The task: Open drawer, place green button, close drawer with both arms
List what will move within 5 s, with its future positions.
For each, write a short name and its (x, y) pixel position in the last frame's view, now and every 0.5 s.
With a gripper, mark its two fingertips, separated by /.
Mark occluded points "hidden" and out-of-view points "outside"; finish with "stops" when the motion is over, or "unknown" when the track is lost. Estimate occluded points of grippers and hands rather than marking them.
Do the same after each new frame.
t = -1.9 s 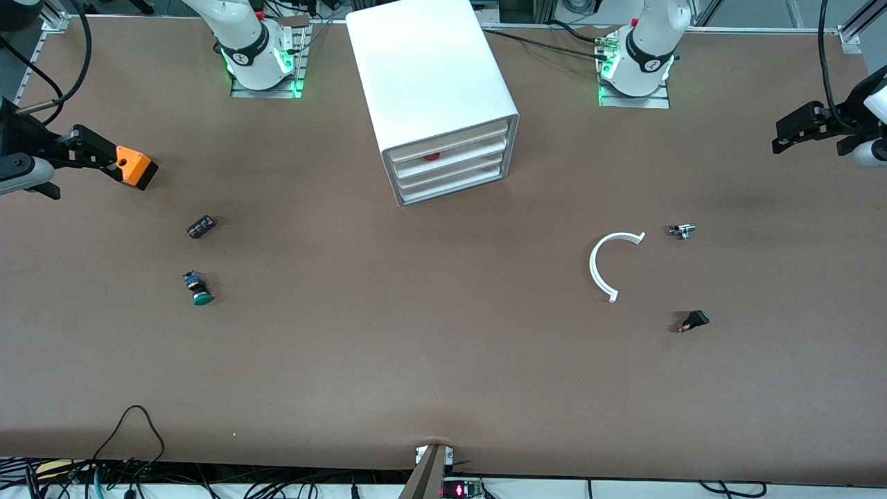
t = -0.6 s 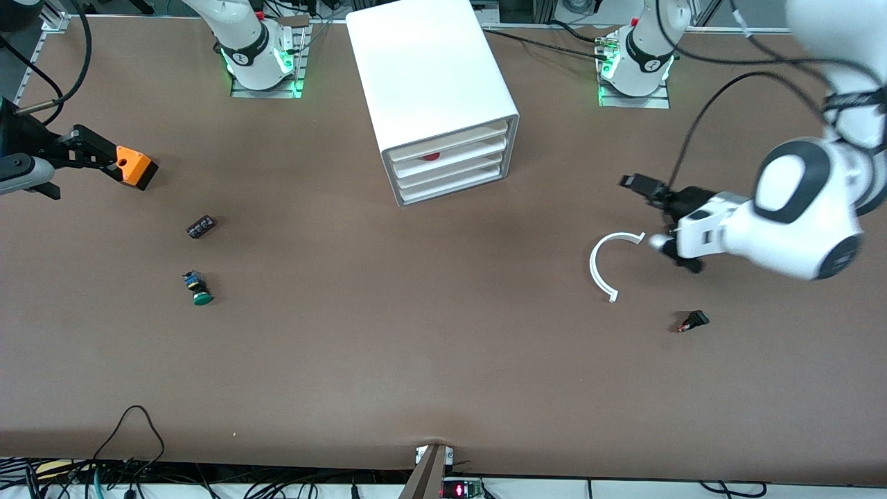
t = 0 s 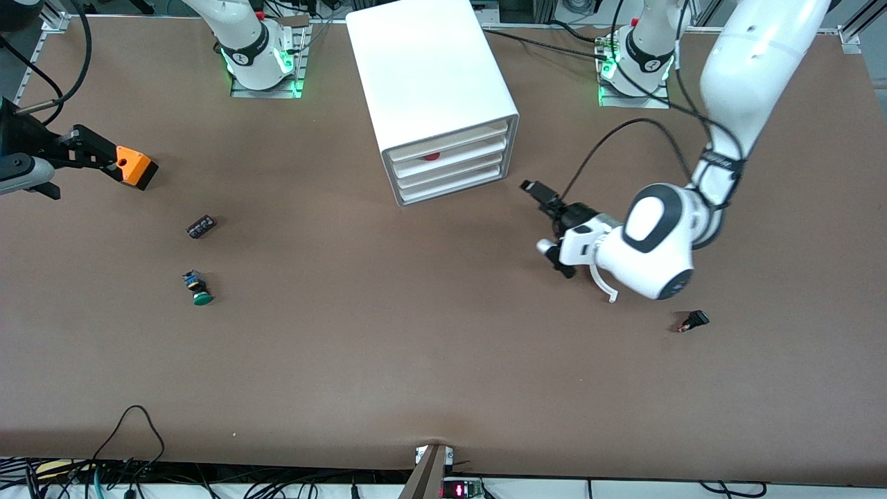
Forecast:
white drawer: (439, 134) (439, 134) (439, 134) (439, 134) (439, 134) (440, 138) (442, 153) (446, 168) (454, 184) (463, 200) (464, 204)
robot's left gripper: (523, 185)/(540, 204) (466, 184)/(478, 202) (445, 170)/(453, 187) (435, 167)/(441, 180) (425, 164)/(429, 171) (424, 167)/(424, 168) (427, 184)/(427, 185) (435, 201)/(436, 202) (438, 208)/(438, 210) (454, 247)/(460, 252) (506, 252)/(518, 263)
robot's right gripper: (61, 194)/(118, 177) (61, 194)/(118, 178) (61, 194)/(118, 178) (57, 203)/(116, 187) (62, 207)/(119, 191) (62, 209)/(120, 193) (78, 217)/(132, 201) (103, 232)/(153, 215) (124, 263)/(166, 241) (137, 288)/(173, 266) (166, 290)/(199, 270)

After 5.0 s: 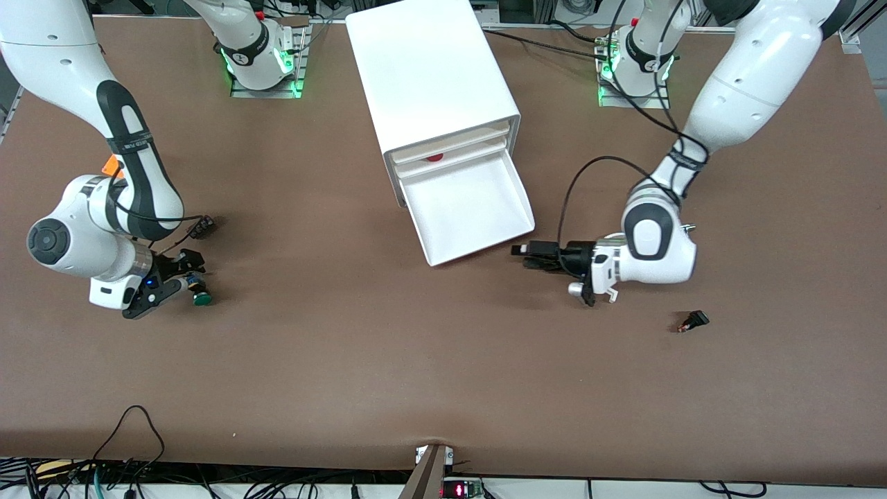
green push button: (198, 288) (198, 288) (198, 288) (215, 294) (297, 263) (382, 230) (437, 215) (449, 218) stops
robot's left gripper: (510, 252)/(522, 263) (569, 239)/(597, 254) (668, 229)/(709, 246) (770, 213)/(823, 217) (793, 178)/(853, 179) (791, 169)/(855, 169) (819, 141)/(886, 146) (798, 134)/(864, 144) (801, 137)/(868, 146) (796, 139)/(862, 149) (714, 192)/(767, 200)
robot's right gripper: (168, 289)/(200, 270) (181, 284)/(202, 271) (187, 283)/(199, 276) (205, 282)/(216, 276) (300, 250)/(314, 246) (394, 205)/(408, 203) (427, 201)/(441, 199) (438, 206)/(452, 204) (429, 209)/(459, 207) (371, 235)/(416, 234) (261, 231)/(310, 225)

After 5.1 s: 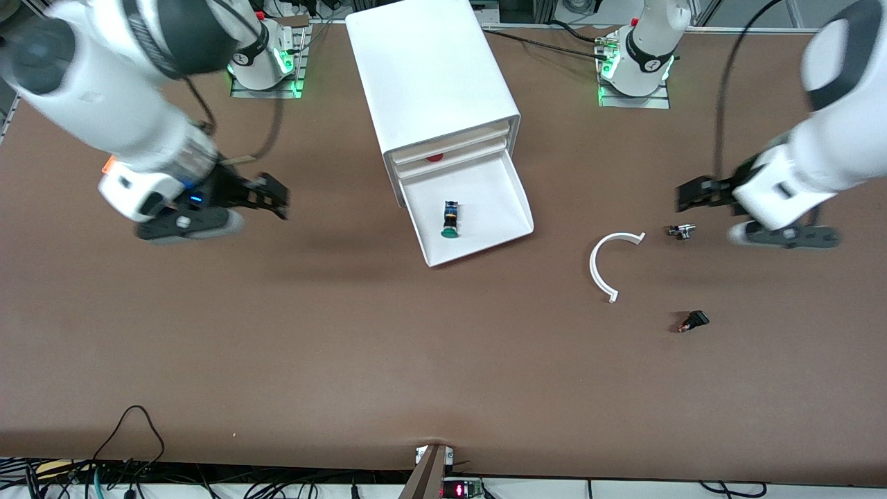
white drawer: (464, 204) (464, 204) (463, 199) (460, 192) (454, 177) (447, 157) (440, 136) stops
robot's left gripper: (684, 205)/(736, 209) (545, 243)/(587, 233) (491, 274)/(524, 258) (475, 275)/(504, 258) (439, 237)/(467, 218) (433, 212)/(464, 196) (431, 204)/(463, 191) (428, 197)/(460, 185) (431, 204)/(463, 192) (482, 247)/(518, 239) (578, 261)/(620, 262)
robot's right gripper: (233, 223)/(283, 215) (128, 193)/(175, 173) (77, 175)/(130, 154) (73, 173)/(128, 152) (65, 173)/(122, 153) (64, 178)/(122, 163) stops

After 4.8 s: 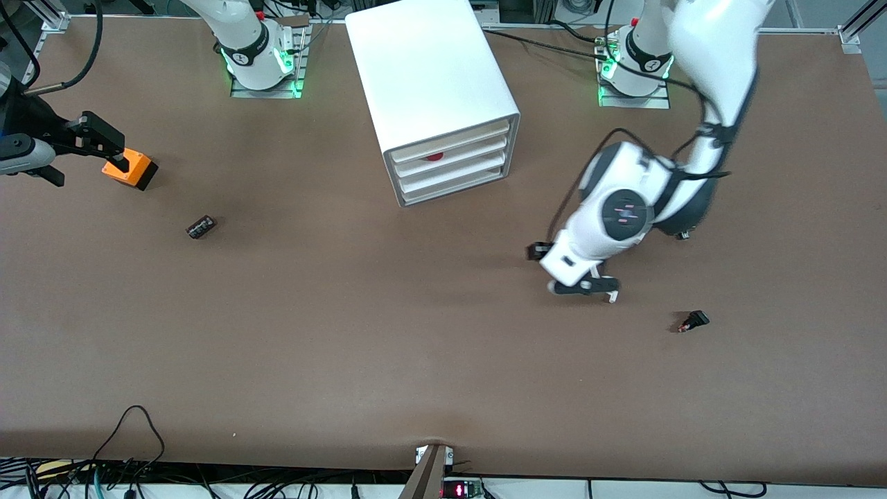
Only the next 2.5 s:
robot's left gripper: (536, 257)/(576, 255) (638, 256)/(682, 261) (712, 218)/(762, 220) (760, 175)/(814, 173) (753, 152)/(809, 149) (777, 148)/(837, 143)

